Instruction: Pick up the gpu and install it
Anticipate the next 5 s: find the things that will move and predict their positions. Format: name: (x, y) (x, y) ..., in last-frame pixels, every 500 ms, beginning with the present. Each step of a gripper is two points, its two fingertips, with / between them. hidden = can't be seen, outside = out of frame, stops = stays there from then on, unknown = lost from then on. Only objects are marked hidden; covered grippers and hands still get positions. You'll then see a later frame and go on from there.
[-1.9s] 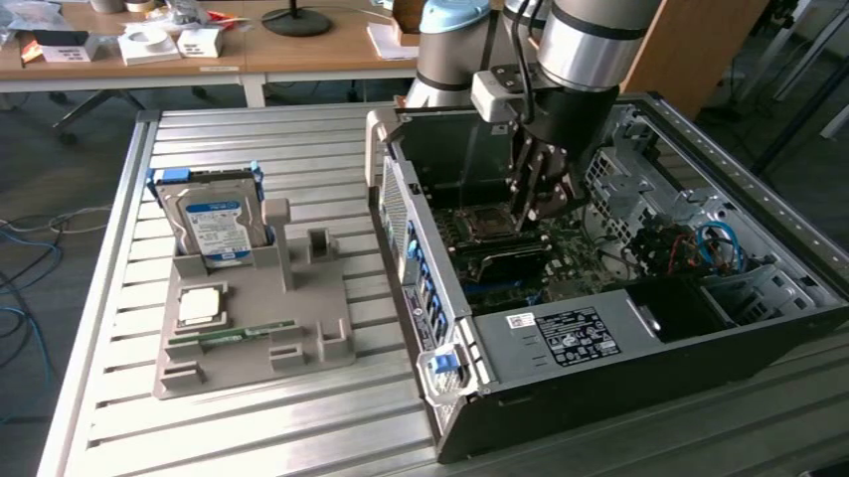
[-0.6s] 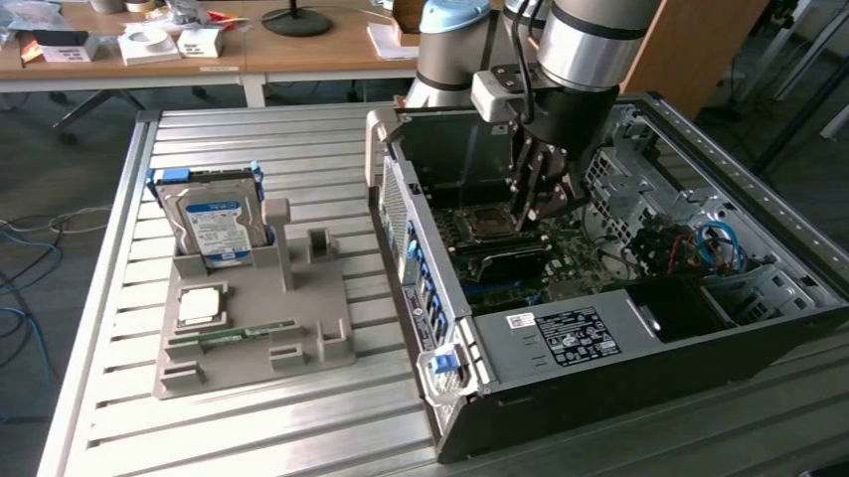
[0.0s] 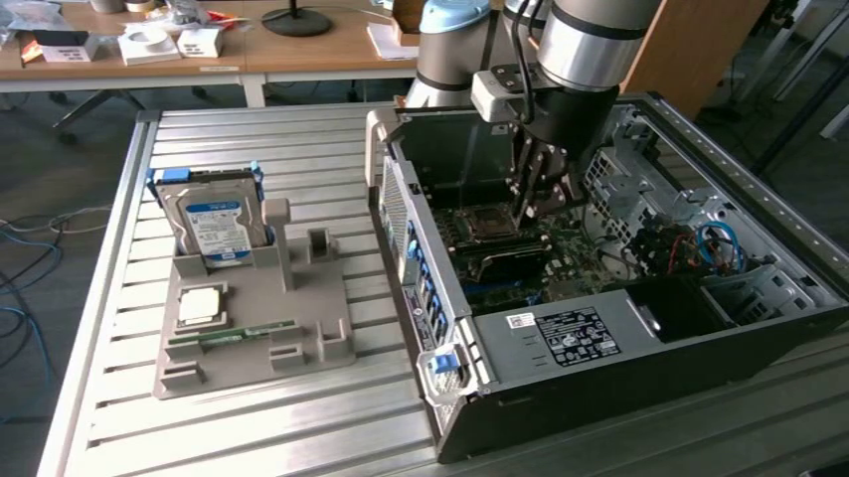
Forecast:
gripper: (518, 214)/(525, 227) (521, 220)/(522, 221) (521, 220)/(522, 221) (521, 220)/(521, 221) (521, 222)/(521, 223) (520, 223)/(521, 224) (520, 224)/(520, 224) (519, 226)/(520, 226) stops

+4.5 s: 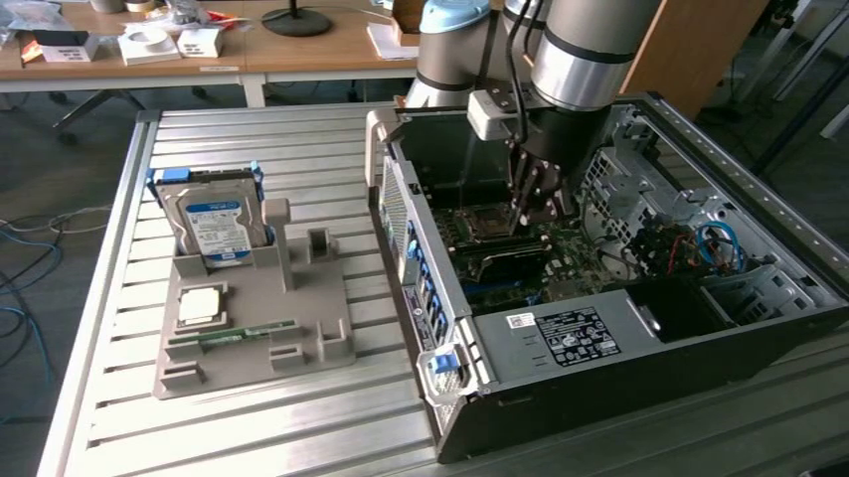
gripper: (517, 231)/(518, 231) (517, 231)/(518, 232) (515, 231)/(515, 232) (515, 231)/(515, 232) (514, 233)/(514, 233) (514, 233)/(514, 234) (512, 236)/(512, 236) (511, 238)/(511, 239) (509, 237)/(509, 238) stops

